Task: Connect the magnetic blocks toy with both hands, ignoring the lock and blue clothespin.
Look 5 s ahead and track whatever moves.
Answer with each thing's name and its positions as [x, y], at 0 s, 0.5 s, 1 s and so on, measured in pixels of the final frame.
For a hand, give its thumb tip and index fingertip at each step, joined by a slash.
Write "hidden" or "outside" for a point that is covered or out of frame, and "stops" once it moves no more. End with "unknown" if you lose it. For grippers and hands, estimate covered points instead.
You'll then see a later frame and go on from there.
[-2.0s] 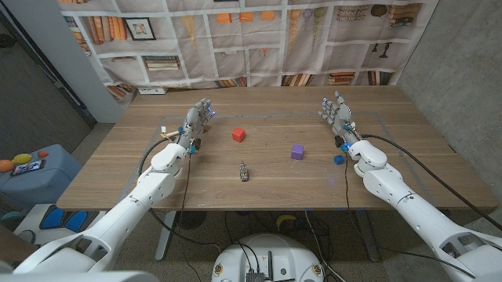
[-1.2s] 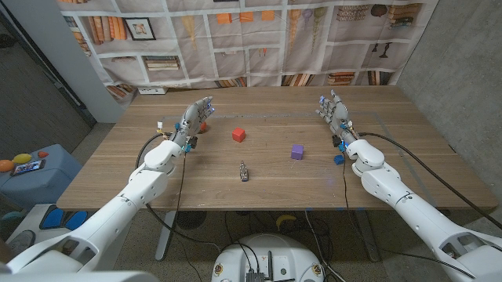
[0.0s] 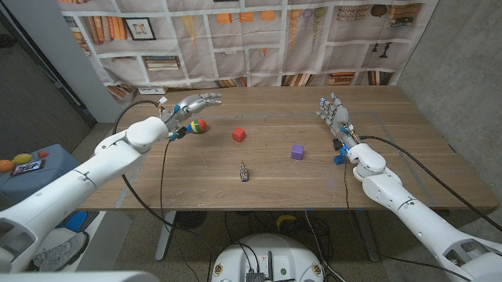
left robot hand: [220, 103]/[221, 95] [223, 105]/[224, 94] [223, 110]/[226, 96] [225, 116]/[231, 99] [225, 121]/[235, 103] [226, 124]/[237, 107] [229, 128]/[239, 111] [232, 133]/[242, 117] [233, 136]/[242, 120] [234, 139]/[242, 123] [236, 141]/[243, 126]
right robot hand: [322, 99]/[333, 93] [324, 99]/[335, 94] [325, 100]/[336, 96] [326, 100]/[337, 96] [329, 102]/[340, 97] [331, 102]/[342, 97] [331, 102]/[342, 97] [333, 102]/[344, 97] stops

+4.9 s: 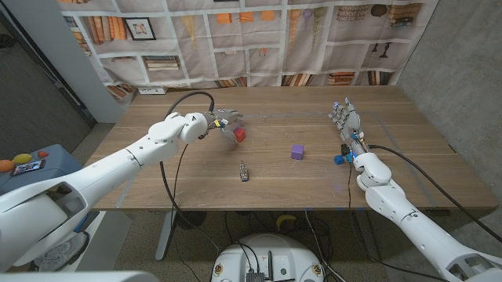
red magnetic cube: [238, 135] [238, 135] [239, 135] [239, 134] [239, 133] [239, 129] [239, 125] [239, 122] [239, 118] [238, 115] [236, 111]
left robot hand: [235, 141]/[242, 125] [236, 140]/[243, 126] [236, 140]/[241, 127] [237, 140]/[240, 127] [238, 139]/[240, 125] [237, 134]/[239, 121] [237, 130]/[238, 118] [238, 127]/[236, 115] [238, 124]/[234, 112] [238, 120]/[233, 109] [238, 117]/[231, 106]
right robot hand: [336, 103]/[347, 98] [336, 102]/[347, 99] [336, 102]/[347, 99] [336, 102]/[347, 99] [336, 102]/[347, 98] [335, 101]/[345, 97] [329, 104]/[338, 98] [322, 109]/[328, 102] [314, 115]/[318, 105] [309, 122]/[312, 110] [306, 130]/[308, 115]

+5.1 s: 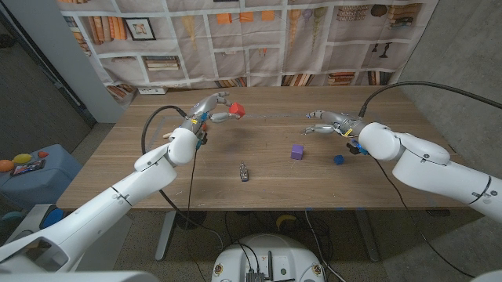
red magnetic cube: [236, 110] [235, 106] [235, 102] [235, 99] [235, 99] [235, 100] stops
left robot hand: [238, 117]/[231, 105] [238, 112]/[230, 101] [238, 108]/[229, 97] [238, 105]/[228, 95] [238, 104]/[229, 95] [238, 105]/[229, 96] [239, 105]/[230, 97] stops
right robot hand: [305, 132]/[307, 116] [303, 138]/[306, 121] [301, 145]/[305, 126] [298, 150]/[304, 130] [296, 152]/[302, 133] [294, 155]/[300, 135] [295, 158]/[300, 138] stops

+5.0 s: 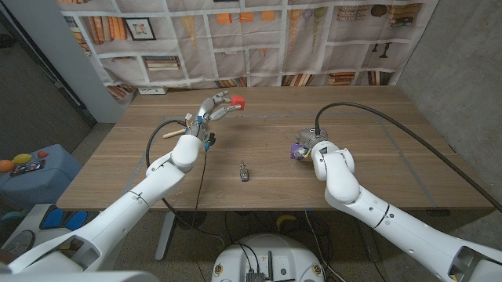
red magnetic cube: [238, 103] [239, 105] [243, 106] [246, 106] [249, 106] [253, 106] [257, 105] [261, 105] [265, 104] [268, 104] [270, 105]
purple magnetic cube: [296, 151] [296, 149] [297, 143] [298, 137] [298, 131] [297, 125] [297, 121] [298, 114] [298, 110] [295, 109] [293, 108]
left robot hand: [241, 107]/[232, 100] [242, 109]/[234, 102] [246, 109]/[238, 103] [248, 109]/[240, 103] [251, 110]/[242, 103] [256, 109]/[247, 103] [260, 109]/[252, 103] [263, 109]/[255, 102] [267, 108]/[259, 102] [269, 108]/[262, 102] [271, 109]/[263, 103]
right robot hand: [296, 156]/[298, 141] [296, 152]/[297, 139] [297, 146]/[300, 134] [298, 141]/[302, 128] [299, 136]/[304, 123] [300, 129]/[303, 119] [298, 125]/[304, 114] [297, 119]/[305, 110] [297, 114]/[305, 106] [295, 113]/[302, 105] [293, 112]/[301, 105]

